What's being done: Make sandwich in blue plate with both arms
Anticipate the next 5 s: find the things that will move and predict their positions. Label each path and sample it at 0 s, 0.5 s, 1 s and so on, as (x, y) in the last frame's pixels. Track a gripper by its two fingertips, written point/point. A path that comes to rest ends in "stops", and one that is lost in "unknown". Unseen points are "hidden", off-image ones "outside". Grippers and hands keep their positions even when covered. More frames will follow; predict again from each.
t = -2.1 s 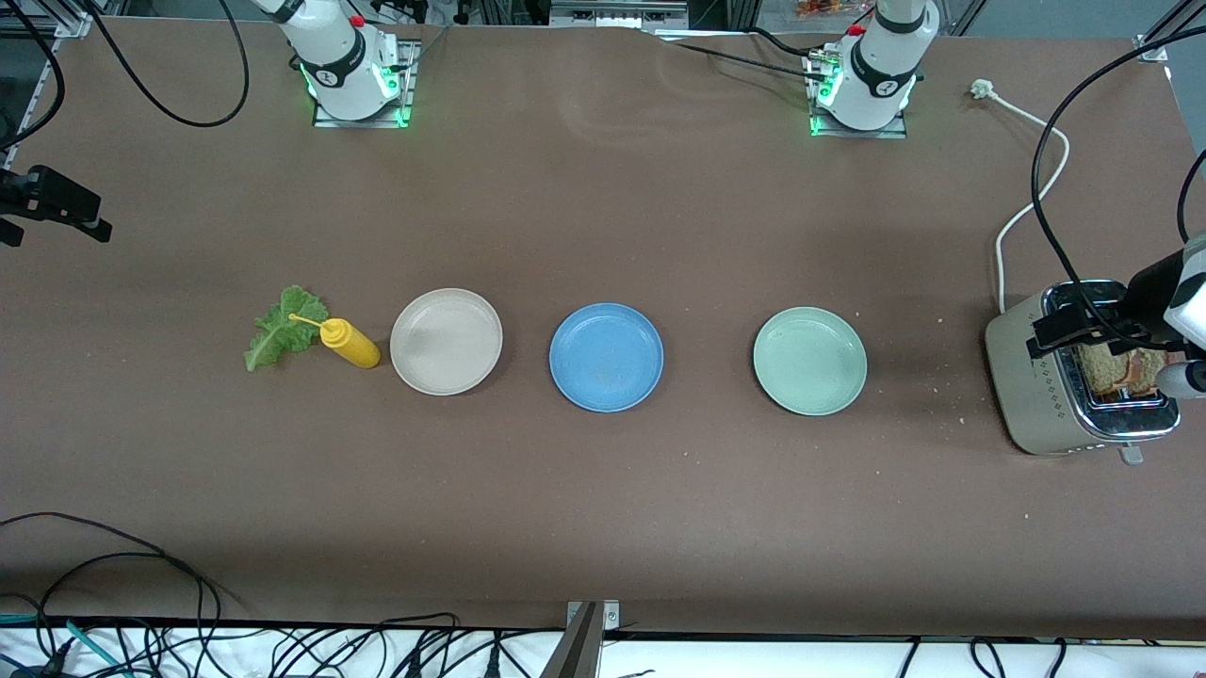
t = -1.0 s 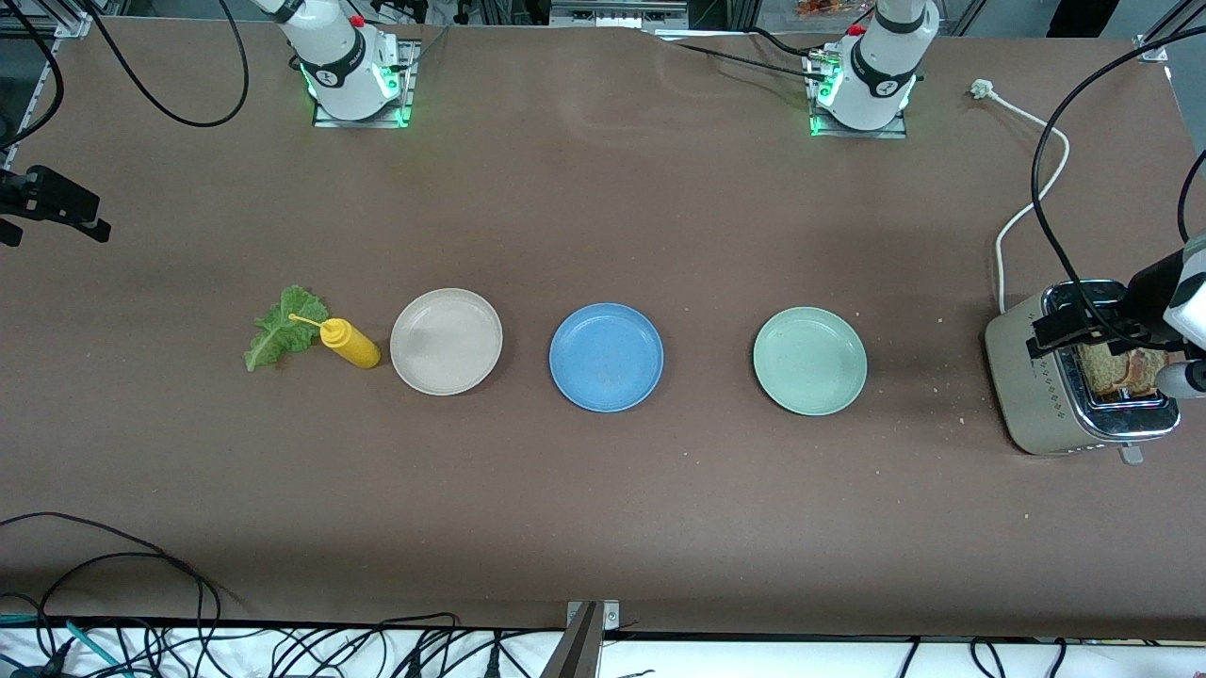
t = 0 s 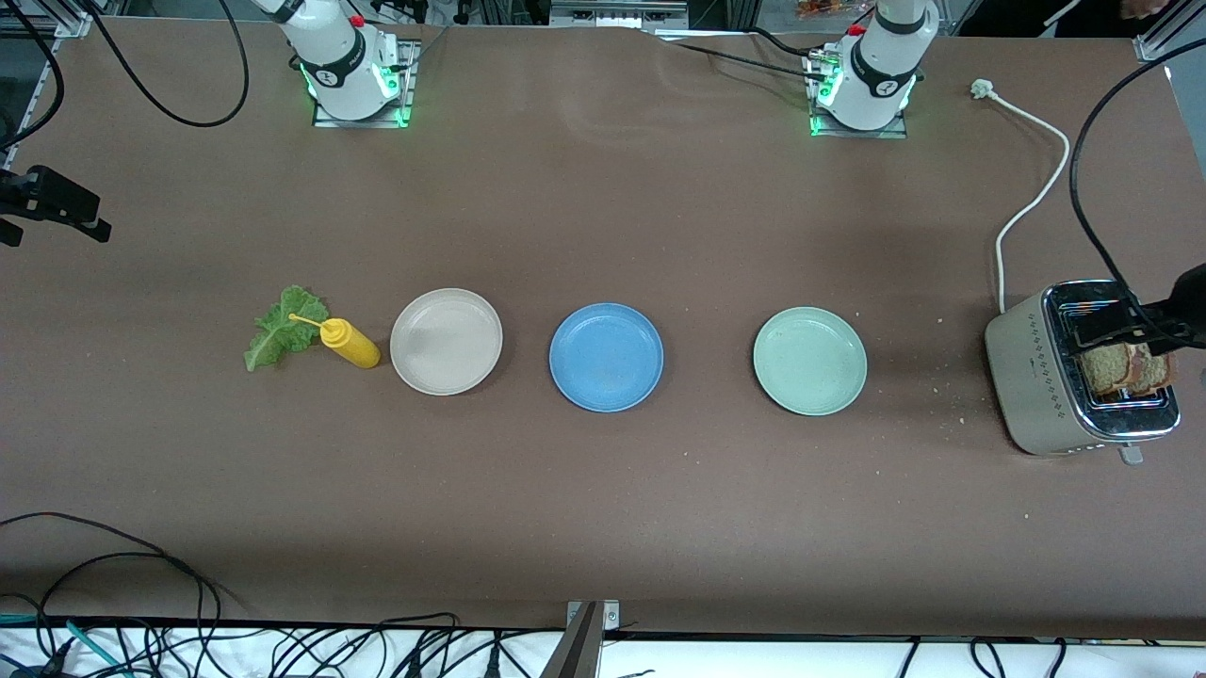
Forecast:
robot's left gripper: (1072, 347)/(1147, 346) (1111, 349)/(1182, 345) (1101, 359)/(1167, 353) (1074, 353)/(1144, 354) (1058, 337)/(1130, 341) (1056, 337)/(1128, 341) (1055, 337)/(1126, 340) (1075, 336)/(1143, 337) (1125, 353)/(1190, 347) (1109, 369)/(1166, 362) (1089, 363)/(1141, 357)

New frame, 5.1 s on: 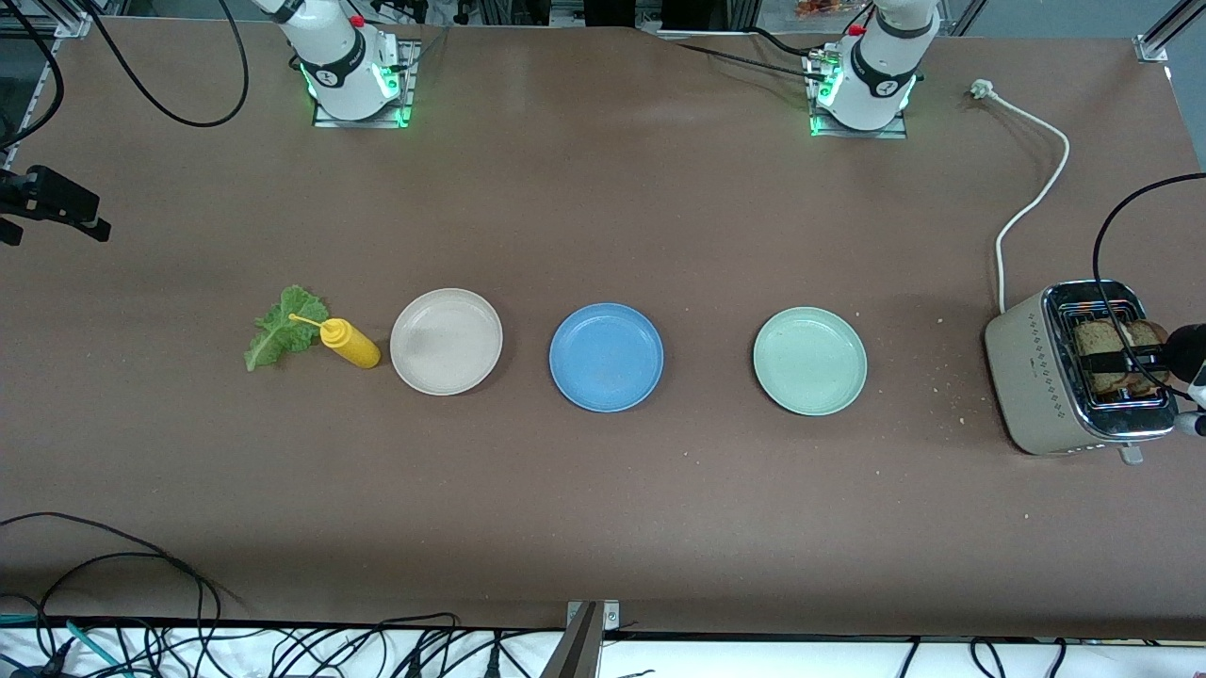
slice of brown bread: (1102, 360) (1103, 359) (1101, 348) (1079, 315) (874, 333) (707, 373) (610, 369) (590, 352) (586, 350) (588, 354) (590, 359)
robot's left gripper: (1087, 362)/(1137, 356) (1109, 352)/(1120, 351) (1125, 338)/(1134, 337) (1105, 296)/(1112, 295) (907, 307)/(912, 304) (717, 356)/(721, 354) (621, 352)/(625, 350) (599, 338)/(603, 336) (590, 331)/(594, 329) (594, 339)/(598, 337) (596, 345)/(600, 344)

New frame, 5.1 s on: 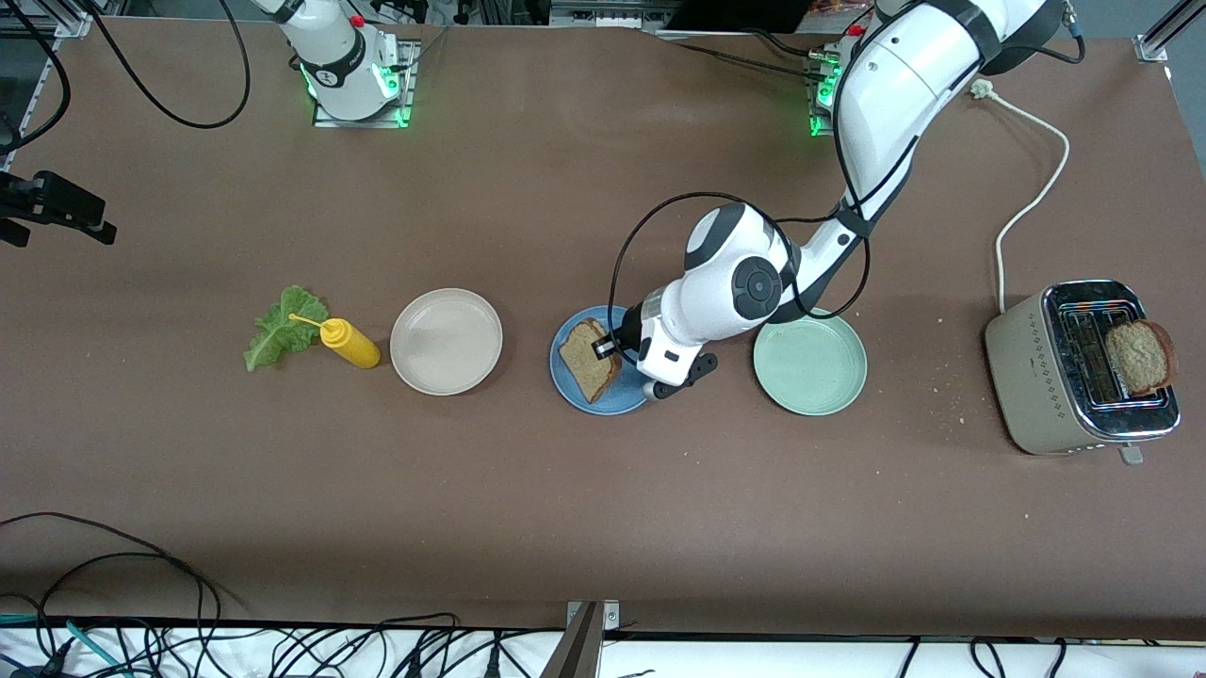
green lettuce leaf: (286, 328) (286, 328) (286, 328) (286, 328) (286, 328) (286, 328) (286, 328) (286, 328) (290, 324) (261, 320) (231, 315)
robot's left gripper: (596, 346)/(600, 344) (592, 354)/(607, 347) (608, 349)/(642, 332) (667, 361)/(709, 339) (827, 374)/(880, 350) (941, 360)/(1007, 342) (983, 336)/(1056, 328) (995, 326)/(1065, 316) (1003, 301)/(1075, 292) stops
robot's right gripper: (28, 239)/(109, 237) (28, 239)/(109, 237) (28, 239)/(109, 237) (28, 239)/(108, 237) (46, 246)/(125, 243) (114, 289)/(178, 298) (183, 311)/(229, 336) (229, 338)/(266, 362) (257, 331)/(281, 346) (260, 339)/(263, 341) (205, 341)/(208, 343)

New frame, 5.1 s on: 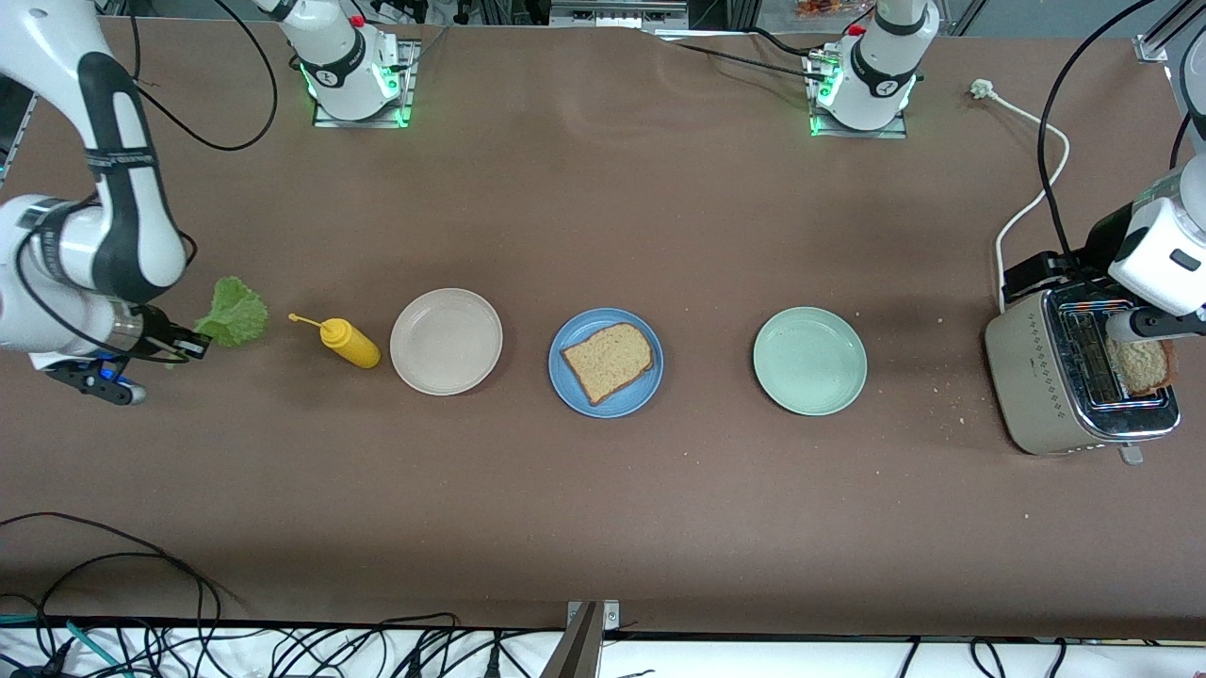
green lettuce leaf: (228, 315) (201, 291) (281, 308) (409, 341) (525, 361) (598, 362) stops
robot's left gripper: (1008, 294)/(1081, 285) (1023, 293)/(1097, 284) (1022, 293)/(1096, 284) (1020, 295)/(1093, 285) (1014, 296)/(1087, 287) (1013, 297)/(1086, 288) (1013, 297)/(1086, 288) (1047, 298)/(1121, 293) (1111, 305)/(1187, 302) (1079, 311)/(1154, 311) (1066, 312)/(1140, 312)
robot's right gripper: (200, 340)/(203, 341) (160, 312)/(163, 313) (235, 322)/(238, 324) (353, 349)/(355, 351) (506, 382)/(508, 385) (573, 366)/(574, 369) (571, 348)/(586, 378) (501, 367)/(532, 409) (365, 356)/(419, 382) (282, 288)/(345, 306) (175, 272)/(242, 269)

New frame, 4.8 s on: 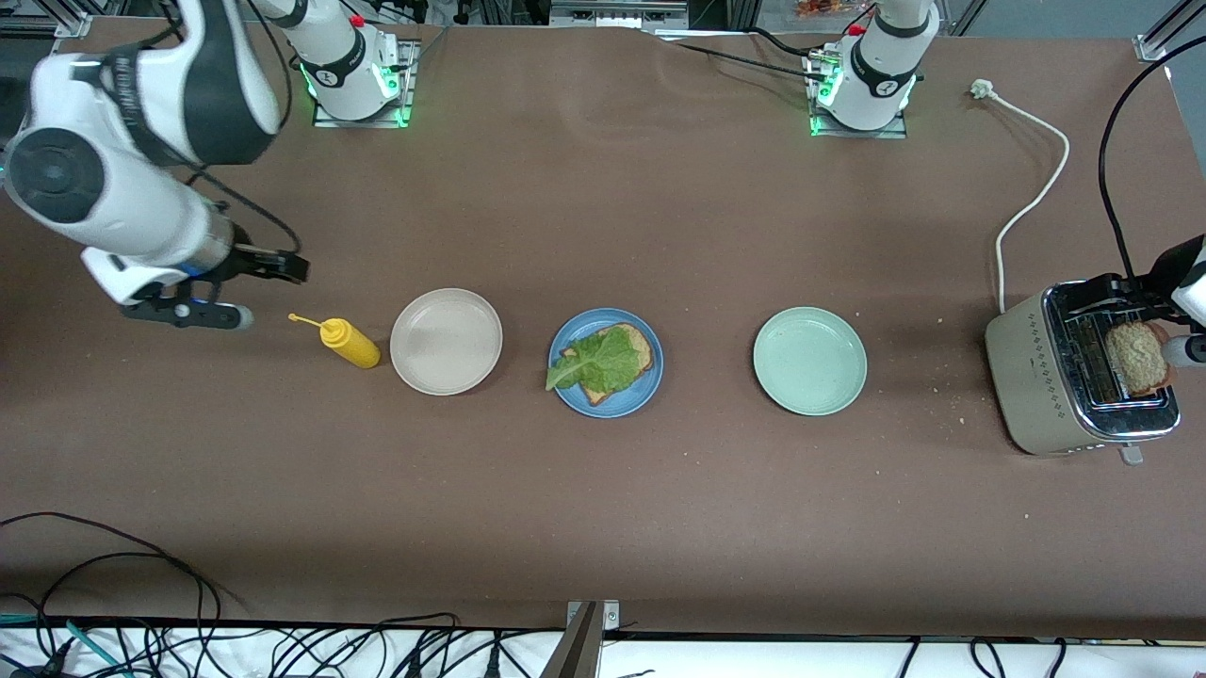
yellow mustard bottle: (347, 341) (347, 341) (347, 341) (347, 341) (347, 341) (347, 341) (345, 342) (341, 343) (337, 344) (337, 356) (352, 379)
robot's right gripper: (227, 269)/(292, 277) (156, 281)/(216, 268) (157, 316)/(194, 287) (214, 342)/(230, 296) (261, 360)/(270, 310) (321, 367)/(328, 319) (349, 366)/(353, 317) (367, 360)/(369, 319) (366, 355)/(367, 340) (344, 355)/(344, 350) (356, 379)/(356, 376)

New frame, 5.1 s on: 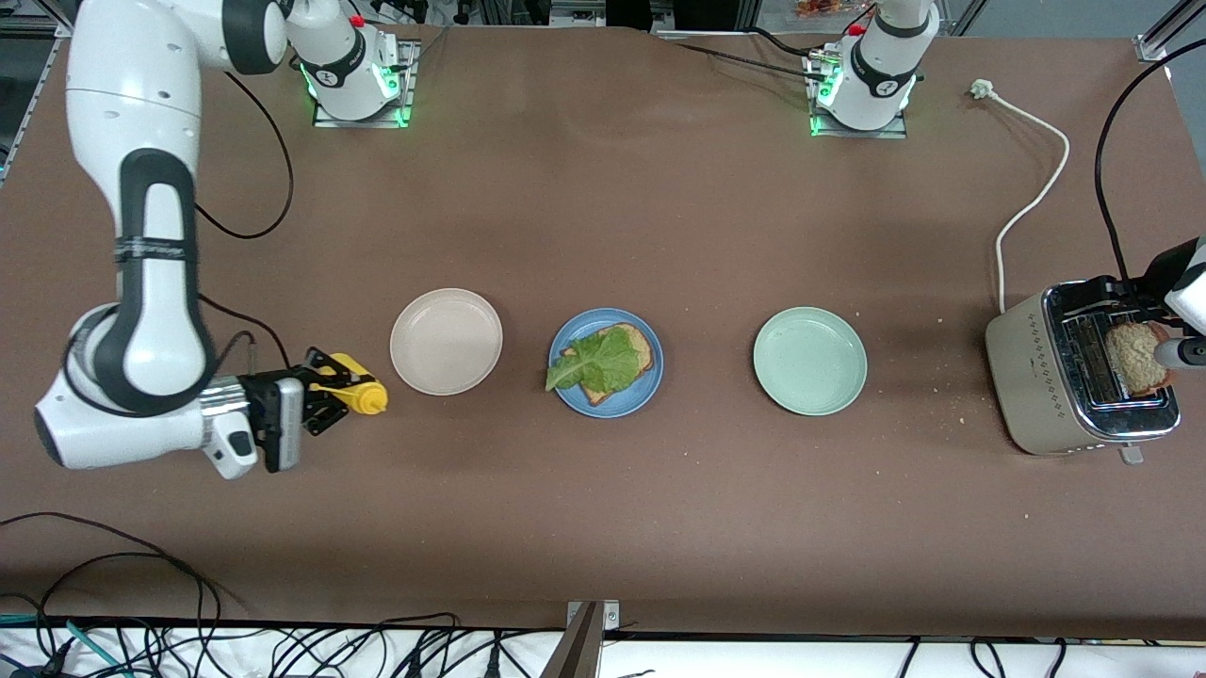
yellow mustard bottle: (356, 386) (428, 378) (469, 345) (516, 322) (506, 329) (479, 333) (436, 332) (393, 331) (356, 329) (352, 326) (347, 322)
robot's left gripper: (1060, 313)/(1134, 314) (1061, 313)/(1134, 314) (1062, 313)/(1136, 314) (1062, 313)/(1136, 314) (1062, 313)/(1136, 314) (1063, 313)/(1137, 314) (1073, 312)/(1147, 313) (1082, 312)/(1155, 314) (1144, 332)/outside (1159, 355)/outside (1137, 359)/(1194, 356)
robot's right gripper: (372, 383)/(373, 379) (432, 377)/(433, 373) (478, 354)/(479, 350) (519, 335)/(519, 331) (507, 342)/(507, 340) (487, 346)/(488, 344) (459, 362)/(459, 360) (411, 356)/(410, 354) (376, 326)/(375, 324) (364, 316)/(363, 315) (369, 319)/(368, 316)

